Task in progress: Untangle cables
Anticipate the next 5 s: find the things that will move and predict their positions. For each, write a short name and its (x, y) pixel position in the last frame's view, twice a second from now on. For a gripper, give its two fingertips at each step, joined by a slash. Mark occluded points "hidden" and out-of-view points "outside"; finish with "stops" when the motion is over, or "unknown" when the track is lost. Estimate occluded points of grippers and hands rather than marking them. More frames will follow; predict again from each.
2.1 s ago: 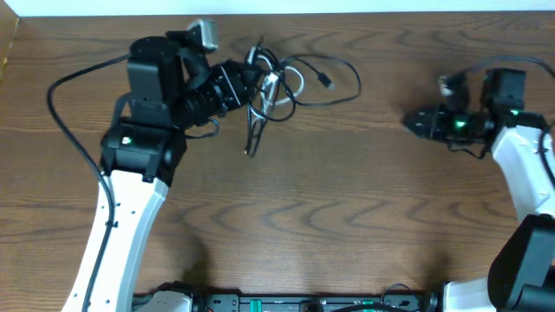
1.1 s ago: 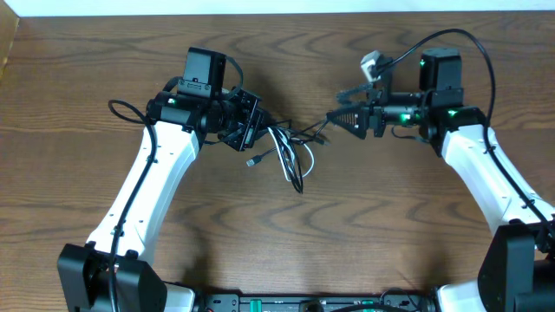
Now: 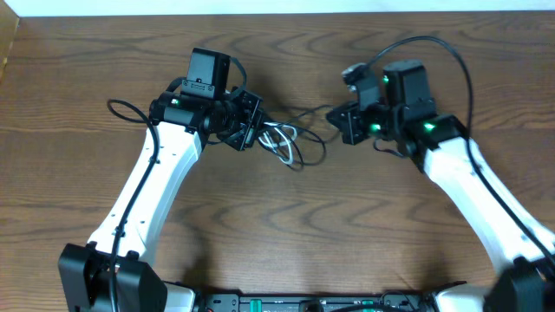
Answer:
white cable: (278, 140) (271, 139) (263, 137) (258, 111) (283, 86) (302, 106) (298, 126) (291, 134) (287, 137) (286, 139) (291, 140)
long black cable: (297, 137) (295, 138) (293, 139) (270, 120) (286, 111) (302, 127) (300, 144) (294, 149) (289, 150) (293, 149) (310, 142)
short black cable: (284, 144) (277, 140) (271, 135) (263, 123) (268, 140) (267, 144) (260, 154) (257, 159) (258, 162) (261, 163) (268, 165)
robot's left gripper: (269, 122)/(269, 120) (254, 120)/(257, 117) (243, 107)/(246, 105) (260, 66)/(261, 65) (280, 51)/(281, 50) (315, 91)/(316, 91) (308, 103)/(309, 102) (311, 104)/(312, 104) (308, 103)/(310, 103) (295, 110)/(296, 109) (260, 127)/(262, 127)
robot's right gripper: (331, 116)/(331, 116) (358, 136)/(358, 136) (358, 142)/(358, 142) (274, 157)/(282, 151) (346, 102)/(365, 92) (329, 91)/(345, 87) (326, 105)/(337, 108) (302, 109)/(311, 112) (287, 119)/(293, 121) (315, 119)/(315, 119) (407, 78)/(407, 78)

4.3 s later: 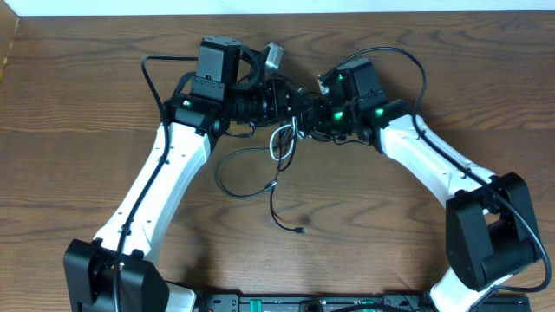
white cable: (284, 139) (289, 140) (293, 141) (294, 144) (280, 152) (265, 157) (258, 156) (255, 157) (268, 145) (284, 132) (284, 122)
long black cable: (286, 152) (303, 145) (320, 137) (331, 133) (315, 137) (297, 140) (286, 139) (285, 139) (295, 129) (319, 124) (328, 122)
short black cable: (258, 163) (265, 164) (272, 165) (276, 168) (266, 174) (256, 179) (250, 179) (248, 177) (271, 159) (301, 145) (306, 137)
robot's left gripper: (308, 103)/(309, 103) (264, 128)/(266, 127) (254, 128)/(256, 127) (252, 130)/(254, 130) (257, 135)/(259, 135) (238, 130)/(240, 130) (233, 133)/(234, 132) (232, 137)/(234, 137) (232, 142)/(233, 142) (233, 141)/(234, 140) (247, 117)/(248, 117)
robot's right gripper: (297, 124)/(297, 124) (372, 88)/(372, 88) (438, 86)/(438, 86) (430, 139)/(430, 139) (379, 126)/(408, 127) (302, 143)/(324, 128) (268, 158)/(281, 140) (268, 155)/(271, 152) (287, 103)/(287, 103) (408, 65)/(408, 65) (431, 106)/(431, 106)

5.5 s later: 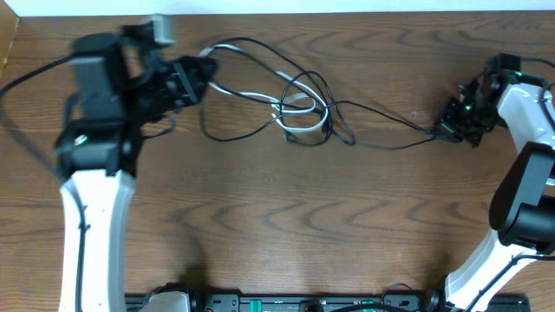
white cable: (279, 97) (134, 121) (230, 121) (305, 126) (298, 147) (294, 157) (300, 172) (296, 163) stops
long black cable: (310, 104) (149, 120) (244, 128) (319, 136) (319, 142) (318, 144) (333, 153) (313, 135) (305, 137) stops
short black cable: (304, 114) (139, 139) (229, 152) (300, 165) (294, 175) (291, 179) (297, 179) (301, 175) stops
robot's left gripper: (207, 63)/(209, 62) (150, 65)/(151, 64) (228, 53)/(230, 52) (301, 80)/(303, 80) (311, 118)/(323, 116) (290, 127)/(311, 124) (307, 134)/(343, 137) (254, 104)/(287, 98) (231, 110)/(258, 101) stops
robot's right gripper: (435, 134)/(435, 134) (463, 138)/(463, 138) (385, 106)/(394, 108) (355, 88)/(369, 83) (356, 92)/(373, 88) (351, 92)/(370, 89) (372, 81)/(396, 81) (349, 93)/(372, 90) (298, 133)/(317, 126) (272, 161)/(287, 153) (277, 162)/(277, 162)

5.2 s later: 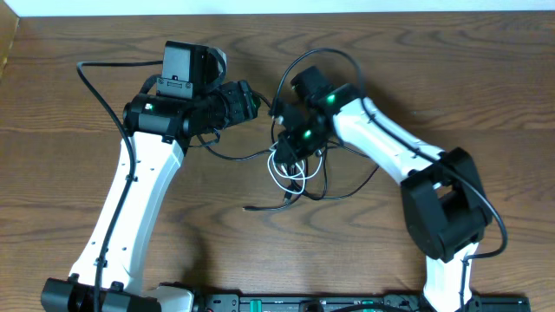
white cable: (294, 166) (316, 119) (341, 83) (355, 61) (368, 36) (442, 48) (490, 56) (528, 61) (539, 63) stops
short black cable: (302, 175) (307, 172) (312, 171) stops
robot's left gripper: (230, 110)/(258, 101) (230, 110)/(258, 101) (230, 110)/(257, 101) (229, 110)/(257, 102) (229, 112)/(257, 103) (229, 112)/(257, 103) (229, 111)/(257, 103) (229, 112)/(257, 103) (229, 112)/(257, 103) (225, 112)/(253, 104) (262, 120)/(292, 122)
robot's right gripper: (276, 158)/(276, 158) (307, 43)/(307, 43) outside outside outside outside outside outside (552, 18)/outside (434, 28)/(462, 47) (395, 67)/(435, 73)

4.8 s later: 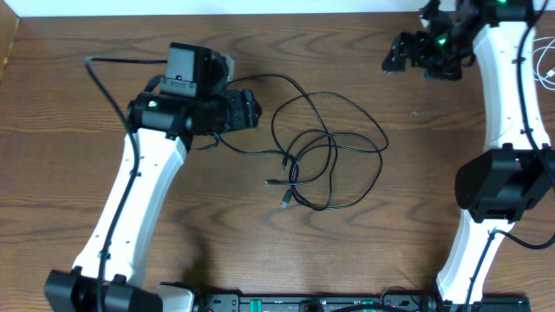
long black cable: (304, 135) (304, 135) (304, 135) (299, 114) (293, 104) (280, 101) (272, 100) (271, 99) (269, 99) (265, 97) (267, 102)
short black cable: (313, 170) (313, 170) (313, 170) (304, 143) (278, 150) (257, 159) (253, 156) (251, 156) (249, 152) (250, 137) (257, 135)
robot's left gripper: (231, 115)/(260, 110) (306, 134)/(333, 147) (320, 145)/(333, 155) (310, 100)/(311, 100) (285, 73)/(287, 74) (233, 49)/(235, 48) (229, 54)/(231, 54) (230, 58)/(231, 58) (241, 58)/(242, 57) (202, 45)/(204, 44) (172, 67)/(174, 66)
robot's right gripper: (385, 66)/(422, 74) (413, 67)/(453, 76) (413, 67)/(454, 77) (412, 66)/(452, 75) (364, 71)/(398, 72) (327, 81)/(360, 78) (315, 100)/(335, 86) (311, 138)/(308, 112) (301, 131)/(299, 108) (302, 128)/(302, 128) (316, 121)/(316, 121)

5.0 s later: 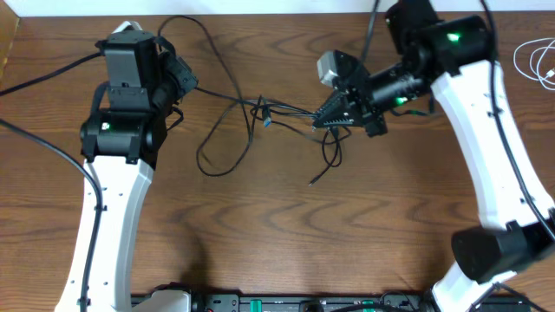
long black cable: (267, 102) (284, 106) (297, 127) (293, 134) (294, 147) (316, 112) (361, 88) (418, 78) (460, 83) (477, 101) (438, 94)
short black cable: (257, 135) (279, 146) (281, 156) (272, 164) stops
robot's left gripper: (172, 67)/(174, 66) (172, 80)/(173, 79) (215, 102)/(216, 101) (238, 103)/(239, 102) (237, 103)/(239, 102) (223, 88)/(224, 88) (222, 92)/(226, 90) (211, 101)/(237, 91) (212, 108)/(238, 100) stops
robot's right gripper: (316, 121)/(316, 121) (346, 93)/(346, 93) (328, 104)/(328, 103) (304, 141)/(304, 141) (281, 154)/(281, 154) (332, 95)/(332, 95) (434, 41)/(434, 41) (504, 13)/(504, 13) outside outside (467, 34)/(467, 34)

